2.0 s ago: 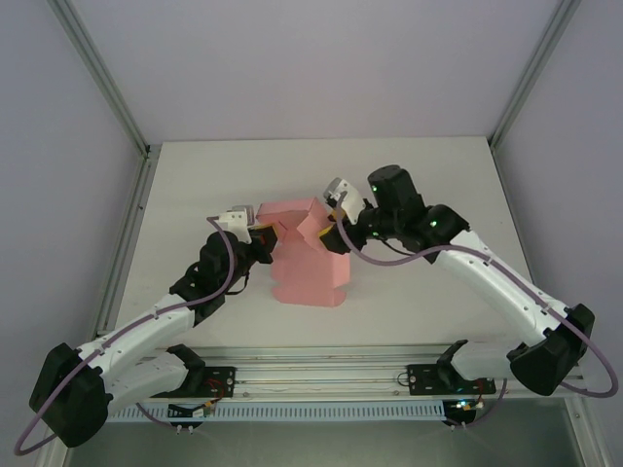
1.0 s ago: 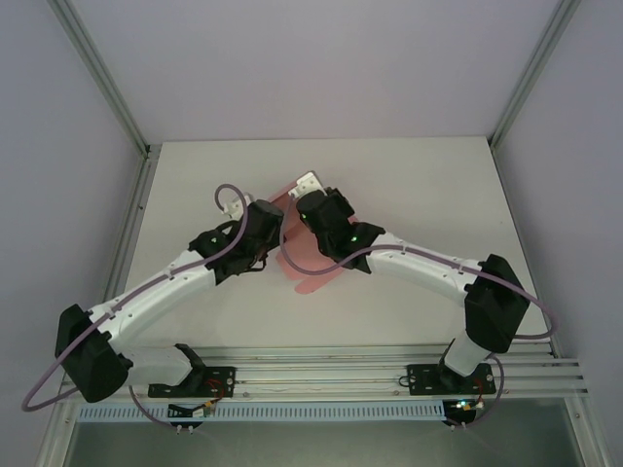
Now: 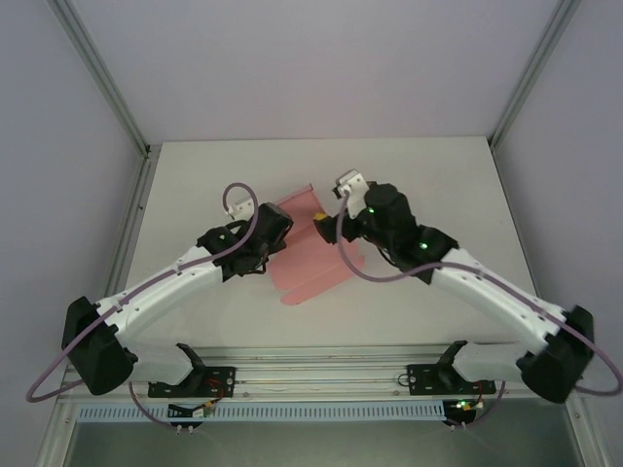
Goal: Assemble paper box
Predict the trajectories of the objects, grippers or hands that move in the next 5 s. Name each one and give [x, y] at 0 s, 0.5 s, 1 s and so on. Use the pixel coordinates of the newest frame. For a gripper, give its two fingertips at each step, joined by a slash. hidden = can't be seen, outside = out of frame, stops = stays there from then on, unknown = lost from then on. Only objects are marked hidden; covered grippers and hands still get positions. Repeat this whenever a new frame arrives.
pink paper box: [311, 248] [320, 285] [311, 278] [316, 276] [318, 275] [316, 273] [316, 273] [305, 238] [326, 226] stops
robot's left gripper: [265, 233]/[265, 233] [307, 248]/[307, 248] [309, 248]/[309, 248] [318, 239]/[321, 249] [320, 197]/[342, 225] [196, 230]/[234, 224] [183, 253]/[219, 241] [186, 253]/[223, 241] [209, 240]/[243, 230] [249, 214]/[278, 220] [291, 193]/[304, 202]
robot's right gripper: [322, 212]/[355, 189] [373, 219]/[409, 210] [390, 229]/[427, 224] [397, 234]/[434, 230] [385, 238]/[419, 232] [324, 242]/[334, 217] [317, 252]/[318, 241] [338, 242]/[339, 241] [347, 244]/[354, 245] [357, 219]/[387, 218] [353, 206]/[364, 201]

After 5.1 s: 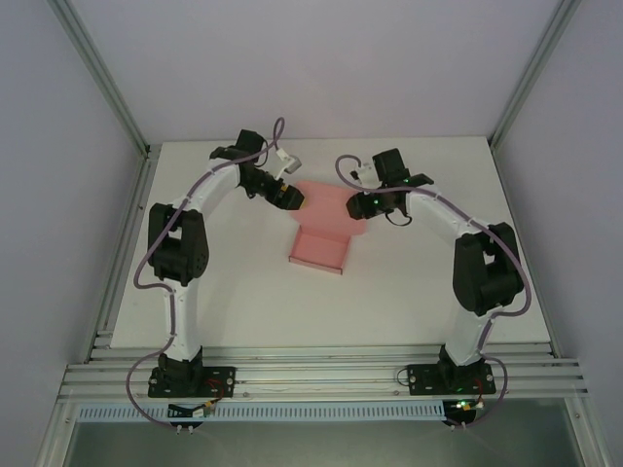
pink paper box: [325, 226] [326, 227] [319, 230] [316, 238] [317, 245] [316, 245] [316, 243] [319, 240] [320, 238] stops
robot's left gripper: [293, 195]/[304, 205] [296, 197]/[304, 206] [290, 199]/[298, 209] [288, 202]/[291, 208] [288, 211]/[291, 217] [287, 210]/[290, 218] [290, 216]/[291, 219] [294, 218]/[294, 218] [293, 216]/[293, 216] [296, 213]/[296, 213] [292, 217]/[292, 217]
robot's right gripper: [353, 207]/[363, 203] [356, 209]/[361, 206] [350, 218]/[351, 217] [347, 222]/[347, 222] [348, 225]/[348, 225] [347, 226]/[347, 225] [348, 222]/[348, 222] [349, 221]/[353, 218] [356, 223]/[360, 221] [356, 219]/[356, 219] [344, 212]/[345, 212]

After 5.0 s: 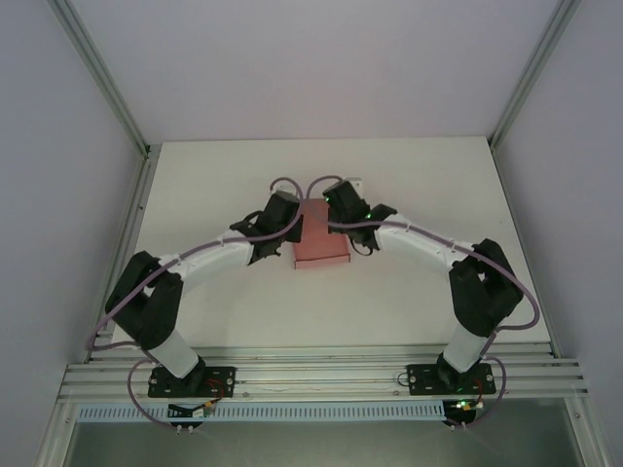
pink paper box: [320, 233] [313, 243] [314, 256] [315, 262] [311, 263] [308, 269] [308, 271] [309, 271] [307, 274] stops
robot's left gripper: [292, 218]/[292, 218] [289, 226]/[289, 226] [292, 244]/[292, 244] [293, 278]/[301, 280] [246, 265]/[278, 265] [266, 267]/[293, 260] [275, 273]/[293, 269] [285, 270]/[296, 269] [278, 276]/[283, 274] [279, 275]/[281, 274] [273, 278]/[277, 277]
robot's right gripper: [344, 212]/[344, 212] [340, 228]/[340, 228] [344, 245]/[344, 245] [345, 264]/[345, 264] [343, 264]/[343, 264] [341, 278]/[352, 276] [343, 286]/[375, 277] [334, 252]/[364, 253] [322, 258]/[347, 265] [313, 260]/[332, 271] [314, 266]/[321, 270]

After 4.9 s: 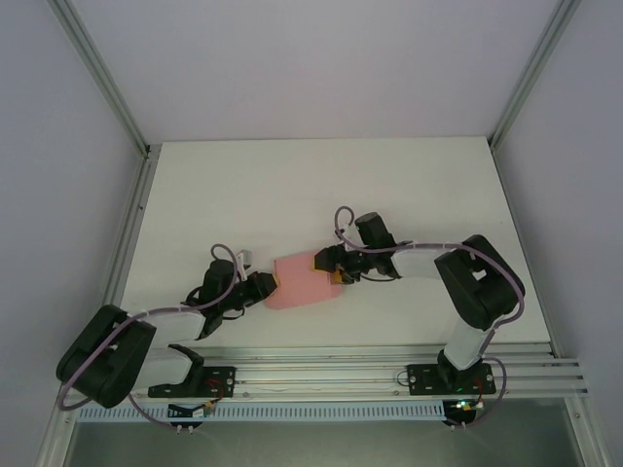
pink paper box: [304, 279] [313, 267] [321, 259] [323, 265] [323, 265] [315, 271] [316, 275] [320, 279] [319, 278] [317, 275] [316, 274]
robot's left gripper: [275, 279]/[277, 278] [265, 240]/[292, 249] [305, 255]/[318, 293] [305, 255]/[311, 280] [310, 256]/[314, 270] [296, 270]/[299, 282] [308, 267]/[308, 279] [309, 272]/[308, 283] [309, 272]/[309, 283] [309, 269]/[310, 279] [308, 268]/[310, 278]
robot's right gripper: [312, 266]/[323, 273] [318, 260]/[325, 266] [334, 248]/[339, 260] [335, 254]/[340, 267] [335, 243]/[346, 275] [384, 226]/[404, 237] [358, 252]/[373, 234] [353, 263]/[359, 252] [354, 263]/[354, 263] [349, 255]/[349, 255] [345, 252]/[345, 252]

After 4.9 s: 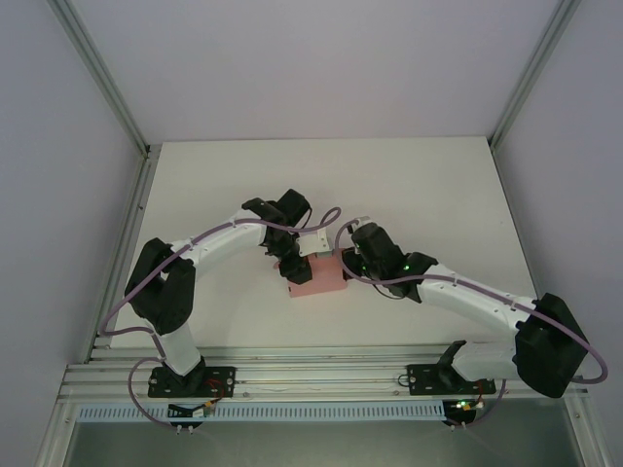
robot's left gripper: [308, 268]/[310, 278] [308, 267]/[310, 278] [308, 252]/[315, 277] [297, 221]/[314, 254] [275, 245]/[292, 261] [282, 251]/[294, 264] [292, 261]/[293, 262] [298, 254]/[298, 254] [299, 255]/[299, 255] [299, 265]/[299, 265] [299, 271]/[299, 271]
robot's right gripper: [346, 253]/[346, 253] [345, 255]/[345, 255] [345, 257]/[345, 257] [341, 264]/[341, 264] [354, 258]/[354, 258] [358, 260]/[358, 260] [358, 260]/[358, 260] [359, 259]/[359, 259] [359, 259]/[359, 259] [359, 263]/[359, 263] [359, 270]/[359, 270]

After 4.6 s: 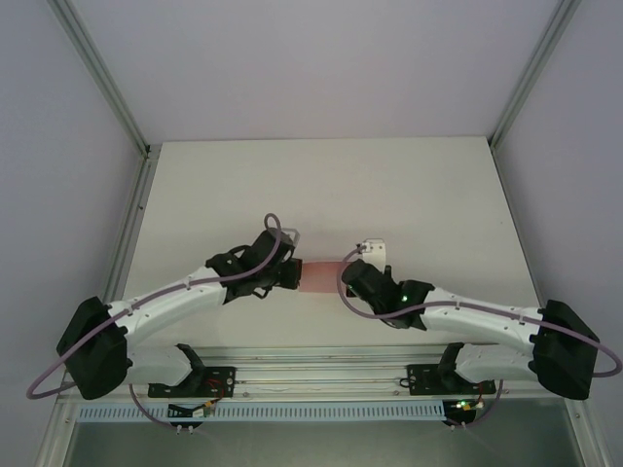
robot's left gripper: [299, 269]/[299, 269] [297, 271]/[300, 272] [288, 271]/[311, 274] [280, 263]/[309, 253] [296, 269]/[311, 263] [298, 267]/[310, 262] [299, 266]/[310, 262] [301, 266]/[305, 264] [304, 263]/[304, 263] [296, 266]/[309, 263] [256, 237]/[289, 232]
robot's right gripper: [359, 265]/[359, 265] [359, 270]/[359, 270] [360, 270]/[360, 270] [359, 270]/[359, 270] [358, 271]/[358, 271] [346, 275]/[373, 272] [352, 264]/[374, 268] [356, 271]/[361, 274] [358, 270]/[362, 272] [360, 263]/[376, 268] [328, 275]/[348, 248]

